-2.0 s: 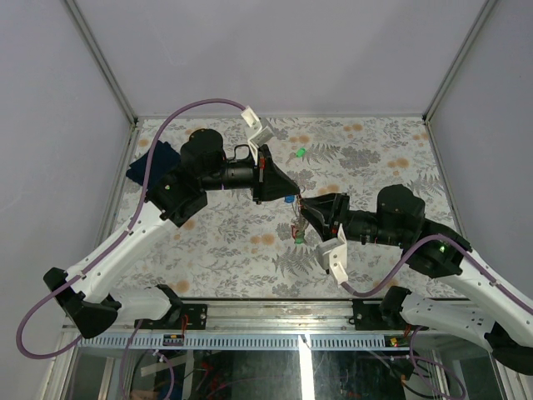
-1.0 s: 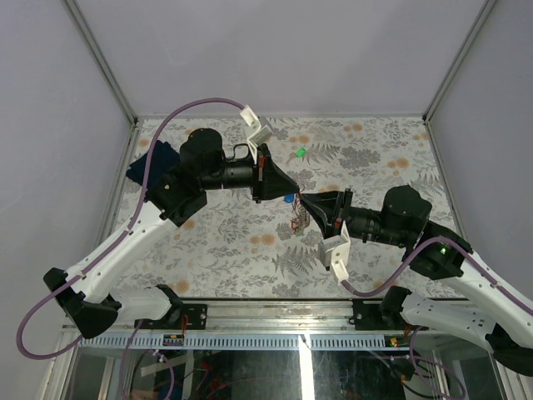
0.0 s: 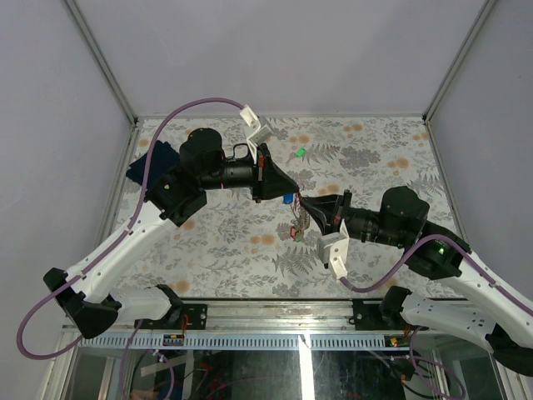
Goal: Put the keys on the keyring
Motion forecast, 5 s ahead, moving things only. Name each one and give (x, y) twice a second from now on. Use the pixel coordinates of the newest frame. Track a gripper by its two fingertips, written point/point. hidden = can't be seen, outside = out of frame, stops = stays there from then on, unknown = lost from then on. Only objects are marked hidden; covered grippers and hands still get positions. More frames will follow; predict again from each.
large keyring with coloured tags: (300, 212) (303, 219) (301, 218) (290, 226) (288, 224) (289, 222) (288, 222) (286, 221) (271, 223) (262, 241) (268, 240)
robot's left gripper: (299, 187)/(299, 187) (299, 187)/(300, 189) (291, 192)/(293, 198) (283, 198)/(284, 208) (287, 199)/(287, 210) (290, 201)/(290, 209) (290, 204)/(290, 205) (286, 205)/(286, 205) (273, 204)/(273, 204) (266, 223)/(266, 223) (265, 228)/(265, 228)
robot's right gripper: (301, 201)/(301, 201) (302, 203)/(302, 203) (303, 203)/(303, 203) (293, 201)/(293, 201) (288, 200)/(288, 200) (288, 201)/(288, 201) (287, 201)/(287, 201) (298, 209)/(301, 198) (303, 219)/(307, 208) (289, 241)/(292, 228) (276, 239)/(279, 228)

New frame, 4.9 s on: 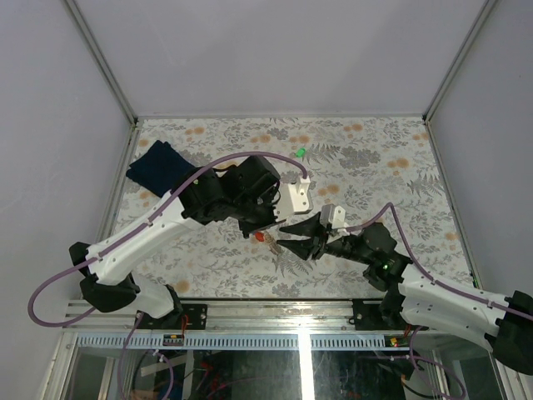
large keyring with coloured tags: (268, 239) (269, 249) (270, 253) (268, 253) (269, 243) (274, 237) (280, 233) (281, 233) (282, 239) (283, 244) (284, 244)
robot's left gripper: (266, 227)/(266, 227) (269, 236)/(269, 236) (270, 239)/(270, 239) (270, 241)/(270, 241) (267, 227)/(268, 235) (270, 217)/(272, 229) (277, 214)/(279, 226) (287, 221)/(287, 226) (289, 224)/(289, 224) (290, 230)/(290, 231) (290, 234)/(290, 234)
robot's right gripper: (277, 240)/(280, 229) (274, 240)/(276, 230) (271, 240)/(272, 234) (271, 240)/(271, 240) (271, 233)/(271, 233) (278, 219)/(278, 219) (284, 216)/(284, 216) (285, 218)/(285, 218) (288, 222)/(288, 217) (291, 230)/(292, 221) (288, 232)/(288, 232)

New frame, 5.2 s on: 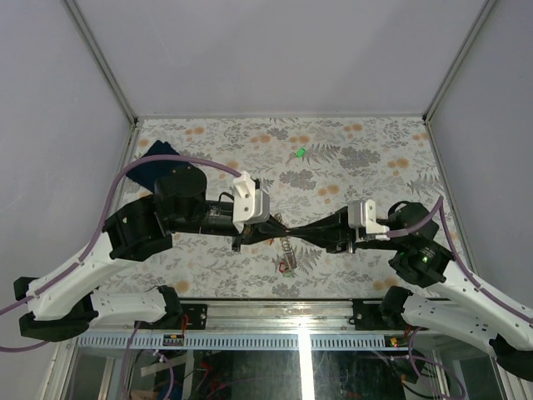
robot's left gripper: (289, 232)/(289, 234) (272, 228)/(272, 232) (282, 225)/(282, 234) (287, 222)/(287, 235) (288, 227)/(288, 230) (291, 231)/(291, 231) (292, 233)/(292, 233) (293, 235)/(293, 235) (294, 235)/(294, 235) (293, 234)/(293, 234) (289, 222)/(290, 233)
robot's right gripper: (287, 231)/(287, 231) (284, 226)/(284, 226) (291, 224)/(291, 224) (291, 224)/(291, 224) (289, 224)/(289, 224) (294, 231)/(294, 222) (293, 234)/(294, 224) (294, 232)/(294, 227) (295, 232)/(295, 227) (294, 232)/(294, 231) (301, 231)/(301, 231)

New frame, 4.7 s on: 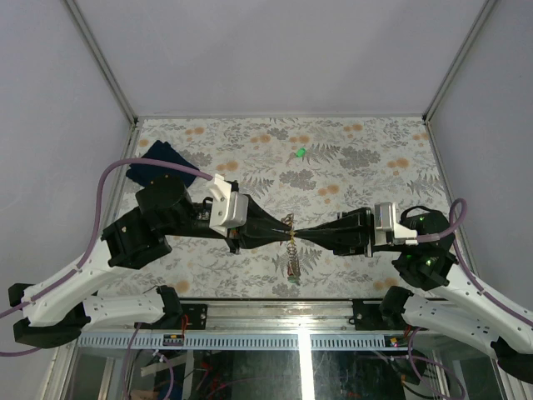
large keyring with coloured tags: (291, 246) (299, 245) (308, 248) (319, 234) (323, 223) (321, 227) (321, 222) (319, 222) stops
robot's left gripper: (294, 231)/(293, 236) (289, 219)/(290, 231) (272, 183)/(276, 191) (278, 155)/(285, 158) (283, 143)/(292, 145) (283, 142)/(293, 144) (283, 144)/(293, 146) (284, 146)/(293, 147) (286, 146)/(293, 147) stops
robot's right gripper: (294, 231)/(294, 231) (308, 232)/(308, 232) (306, 225)/(306, 225) (328, 212)/(328, 212) (329, 207)/(329, 207) (326, 208)/(326, 208) (323, 209)/(323, 209) stops

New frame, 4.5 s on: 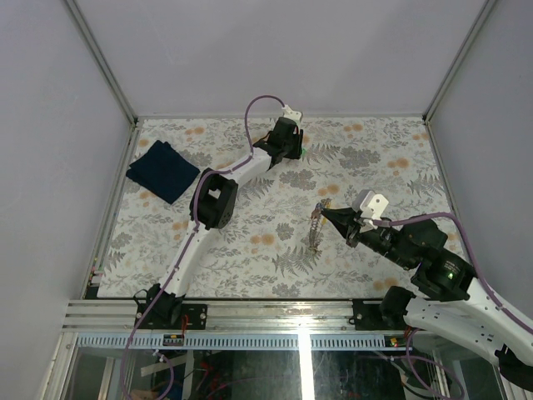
key with green tag: (297, 155) (298, 155) (298, 156) (297, 160) (294, 183) (290, 213) (287, 233) stops
robot's left gripper: (287, 147)/(293, 148) (289, 148)/(291, 148) (288, 150)/(292, 150) (288, 157)/(290, 157) (289, 181)/(291, 182) (283, 225)/(285, 226) (276, 211)/(284, 213) (275, 230)/(285, 230) (278, 234)/(285, 233) (282, 232)/(286, 232) (282, 231)/(282, 231)

